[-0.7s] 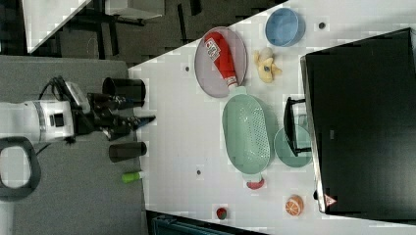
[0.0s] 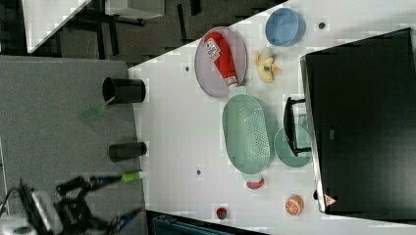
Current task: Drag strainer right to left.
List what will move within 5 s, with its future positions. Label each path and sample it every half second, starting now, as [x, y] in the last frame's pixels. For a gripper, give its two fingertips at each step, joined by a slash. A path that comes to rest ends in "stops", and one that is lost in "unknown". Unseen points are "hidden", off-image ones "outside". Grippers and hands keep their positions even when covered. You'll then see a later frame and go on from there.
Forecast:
green oval strainer: [249, 134] [249, 134] [249, 134] [247, 135] [244, 137] [235, 138] [226, 140] [217, 144] [204, 144] [192, 145] [182, 144]
black robot gripper: [125, 177]/[142, 209] [170, 153]/[183, 183] [215, 130]/[223, 156] [235, 126]/[241, 152] [243, 129]/[247, 154] [230, 129]/[234, 153] [219, 129]/[223, 153] [212, 131]/[214, 154] [200, 131]/[201, 153] [189, 131]/[190, 153] [182, 132]/[183, 153]

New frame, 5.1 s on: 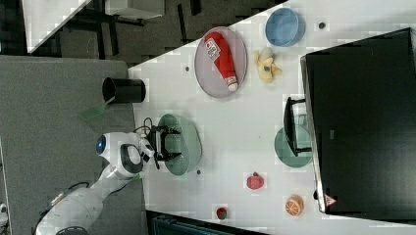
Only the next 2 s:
green oval strainer: [179, 144] [176, 145] [173, 147] stops
black robot gripper: [181, 132]/[181, 153] [176, 136]/[177, 156] [171, 140]/[172, 160] [153, 131]/[158, 152] [126, 111]/[137, 134]

